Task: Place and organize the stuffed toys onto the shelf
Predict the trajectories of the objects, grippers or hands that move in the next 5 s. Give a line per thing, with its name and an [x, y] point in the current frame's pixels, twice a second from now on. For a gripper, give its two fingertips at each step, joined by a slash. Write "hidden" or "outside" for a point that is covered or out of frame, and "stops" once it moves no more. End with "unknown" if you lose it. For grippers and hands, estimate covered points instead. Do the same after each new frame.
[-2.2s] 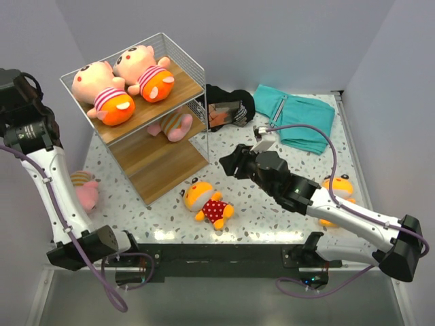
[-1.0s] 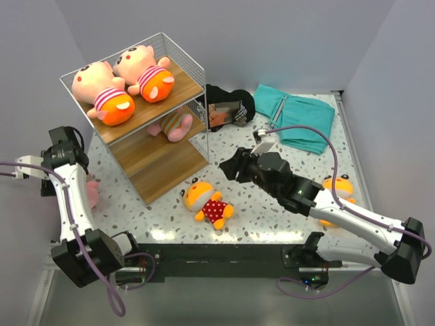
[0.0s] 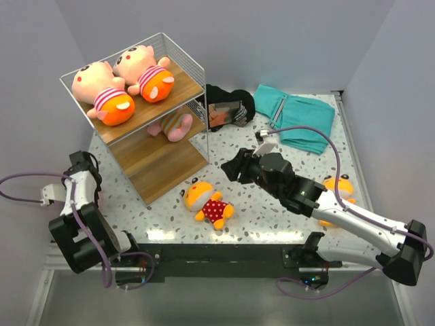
pink plush with striped shirt: [84, 192] [57, 170] [23, 108] [26, 39] [83, 37] [119, 78] [126, 98] [126, 99] [127, 101] [131, 102] [197, 145]
robot's left gripper: [87, 210]/[85, 200] [59, 179]/[59, 178] [21, 129]/[21, 128] [14, 63]/[15, 63] [68, 49]/[68, 49] [99, 86]/[99, 86] [106, 97]/[107, 97] [107, 98]/[107, 98] [108, 102]/[109, 102] [102, 92]/[115, 114] [82, 72]/[107, 92]
robot's right gripper: [222, 165]/[233, 164] [225, 165]/[235, 163] [231, 158]/[243, 156] [236, 143]/[247, 138] [239, 130]/[249, 116] [188, 131]/[189, 104] [169, 134]/[163, 109] [173, 156]/[164, 127] [161, 135]/[159, 125] [166, 127]/[166, 127] [217, 157]/[217, 156]

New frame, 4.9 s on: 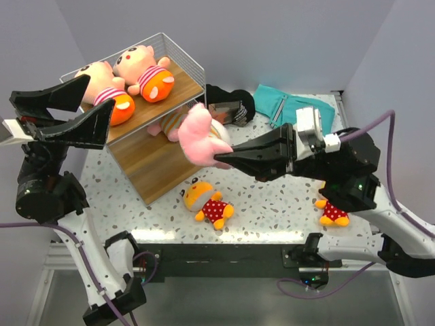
pink plush with striped shirt: [203, 137] [167, 180] [165, 179] [147, 166] [139, 156] [134, 146] [131, 142] stops
robot's left gripper: [86, 75]/[110, 96] [79, 71]/[102, 84] [51, 66]/[82, 65] [14, 86]/[49, 69] [13, 109]/[41, 84] [18, 126]/[41, 99] [37, 140]/[55, 114] [55, 156]/[69, 131] [66, 165]/[80, 142] [83, 180]/[96, 158] [93, 181]/[106, 163]
robot's right gripper: [214, 151]/[214, 151] [192, 184]/[192, 183] [187, 179]/[187, 178] [168, 165]/[168, 164] [158, 157]/[158, 156] [150, 152]/[150, 152] [149, 149]/[149, 148] [147, 148]/[147, 144] [153, 160]/[153, 144] [191, 177]/[198, 168] [223, 195]/[237, 194]

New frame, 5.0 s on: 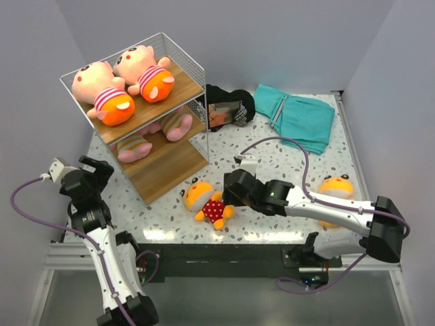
orange plush in red dotted dress: [207, 203] [207, 203] [207, 203] [207, 203] [207, 203] [207, 203] [207, 203] [207, 203] [207, 203] [207, 203] [191, 200]
robot's left gripper: [91, 181]/[104, 162] [28, 107]/[52, 87] [84, 80]/[118, 101] [73, 52]/[99, 69] [46, 16]/[71, 24] [116, 10]/[133, 6] [138, 55]/[158, 70] [167, 121]/[180, 136] [184, 142]/[193, 158] [205, 163]/[215, 181] [202, 169]/[210, 188]
robot's right gripper: [223, 195]/[237, 194] [219, 200]/[235, 199] [220, 198]/[238, 197] [221, 196]/[239, 194] [220, 192]/[238, 189] [218, 190]/[237, 188] [218, 190]/[235, 187] [219, 190]/[236, 188] [220, 198]/[237, 198] [223, 208]/[234, 208] [208, 203]/[209, 203]

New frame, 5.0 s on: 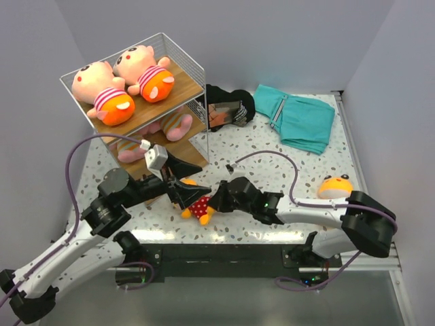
orange plush in red dotted dress: [191, 200] [177, 194] [165, 182] [154, 179] [145, 173] [144, 172] stops
orange plush in red dotted dress: [335, 200] [335, 200] [335, 200] [335, 200] [335, 200] [335, 200] [335, 200] [335, 200] [335, 199] [323, 191] [295, 178]
robot's left gripper: [202, 168]/[210, 188] [193, 170]/[200, 193] [190, 171]/[196, 195] [188, 171]/[194, 197] [186, 173]/[192, 198] [186, 175]/[193, 200] [184, 170]/[196, 191] [195, 180]/[207, 198] [198, 187]/[207, 207] stops
robot's right gripper: [209, 203]/[209, 203] [192, 196]/[192, 196] [185, 188]/[185, 188] [172, 186]/[172, 186] [161, 178]/[162, 178] [160, 174]/[166, 175] [183, 169]/[194, 173] [286, 146]/[296, 154] [333, 180]/[341, 190] [334, 179]/[334, 180] [291, 164]/[292, 164]

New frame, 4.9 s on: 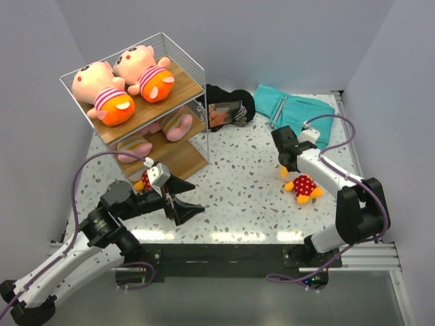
orange plush in red dotted dress: [300, 177] [254, 189] [249, 187] [248, 187] [250, 188] [247, 189] [245, 190] [246, 190] [234, 190] [213, 193] [197, 174]
robot's right gripper: [296, 164]/[297, 164] [244, 178]/[244, 178] [246, 166]/[260, 170] [267, 184]/[280, 188] [268, 193]/[269, 193] [248, 191]/[249, 191] [257, 194]/[267, 201] [261, 197]/[273, 206] [252, 197]/[253, 197] [229, 194]/[230, 195] [216, 177]/[216, 178]

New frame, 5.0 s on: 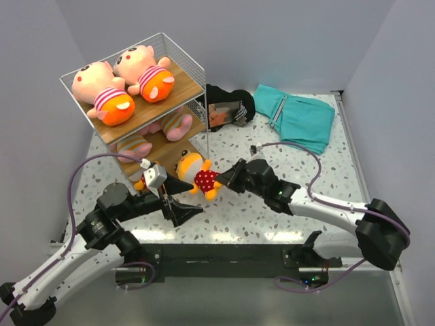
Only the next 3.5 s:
orange plush in red dotted dress: [198, 174] [184, 168] [176, 160] [172, 156] stops
robot's right gripper: [216, 178]/[217, 178] [203, 172]/[203, 172] [192, 165]/[193, 165] [189, 161]/[190, 162] [186, 157]/[194, 162] [196, 156]/[210, 165] [228, 162]/[251, 164] [243, 175]/[261, 174]

